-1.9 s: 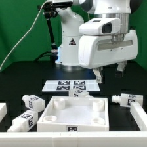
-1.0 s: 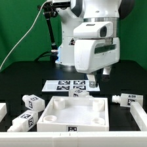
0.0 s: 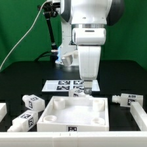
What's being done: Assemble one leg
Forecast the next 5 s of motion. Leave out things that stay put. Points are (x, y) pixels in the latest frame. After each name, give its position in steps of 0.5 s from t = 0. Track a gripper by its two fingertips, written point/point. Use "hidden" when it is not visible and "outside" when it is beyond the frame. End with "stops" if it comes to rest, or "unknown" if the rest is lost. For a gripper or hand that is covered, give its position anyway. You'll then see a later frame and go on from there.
white square tabletop: (75, 115) (75, 115) (75, 115) (75, 115) (76, 115) (81, 116) (97, 118) (106, 118) (105, 118) stops
gripper: (88, 93)/(87, 87) (80, 95)/(81, 88) (69, 101)/(71, 93) (68, 108)/(70, 99) (69, 105)/(70, 102) (70, 105)/(71, 104) (83, 107)/(83, 106) (91, 106)/(91, 105) (77, 100)/(77, 94) (42, 93)/(52, 87) (37, 93)/(54, 88)

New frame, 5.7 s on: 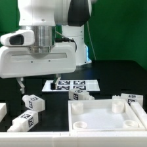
white table leg with tags: (34, 103) (34, 103) (34, 103) (34, 103) (34, 103) (34, 103) (35, 103) (40, 100) (48, 95) (65, 92) (86, 89)
gripper: (27, 93)/(51, 90) (30, 88)/(55, 88) (33, 89)/(57, 88) (28, 95)/(51, 92) (28, 103)/(51, 98) (23, 111)/(46, 104) (31, 109)/(43, 105) (44, 98)/(53, 95) (49, 97)/(59, 94) (61, 92)/(72, 90) (82, 85)/(94, 84)

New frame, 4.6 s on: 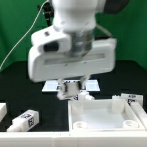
white table leg with tags: (68, 91) (85, 91) (102, 91) (131, 84) (135, 90) (137, 99) (138, 104) (137, 106) (135, 108) (134, 108) (134, 108)
gripper: (70, 89)/(81, 87) (81, 86)/(93, 85) (102, 78)/(114, 77) (129, 74)/(142, 72) (134, 81)/(146, 79) (139, 91)/outside (138, 93)/outside (137, 95)/outside (134, 98)/(146, 96) (130, 97)/(143, 96) (124, 85)/outside

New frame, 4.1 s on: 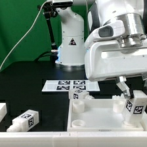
white square tabletop: (103, 117) (103, 117) (103, 117) (103, 117) (103, 117) (103, 117) (103, 117) (103, 117) (103, 116) (106, 116) (107, 116)
white table leg with tags: (134, 108) (134, 108) (134, 108) (133, 108) (133, 108) (133, 108) (133, 108) (132, 108) (131, 108) (133, 108) (134, 108)
gripper: (133, 97)/(145, 96) (127, 98)/(146, 95) (125, 81)/outside (127, 86)/outside (119, 85)/(146, 80) (123, 88)/outside (126, 100)/outside (125, 100)/(142, 97) (126, 100)/(139, 98) (127, 99)/(141, 99) (128, 97)/(140, 101)

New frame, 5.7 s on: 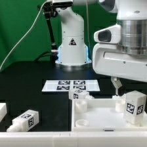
gripper: (123, 96)/outside (121, 98)/outside (123, 102)/outside (128, 102)/(143, 98) (130, 102)/(141, 99) (127, 100)/(141, 101) (127, 99)/(139, 102) (123, 98)/(144, 103) (120, 101)/outside (121, 103)/outside (121, 105)/(143, 99)

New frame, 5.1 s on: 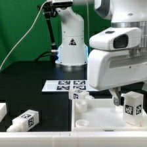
gripper: (123, 104)/(141, 99) (127, 103)/(138, 100) (128, 102)/(141, 102) (129, 101)/(141, 103) (129, 101)/(139, 104) (122, 99)/outside (122, 101)/outside (122, 103)/outside (129, 102)/(141, 101) (128, 102)/(141, 102) (127, 101)/(139, 103)

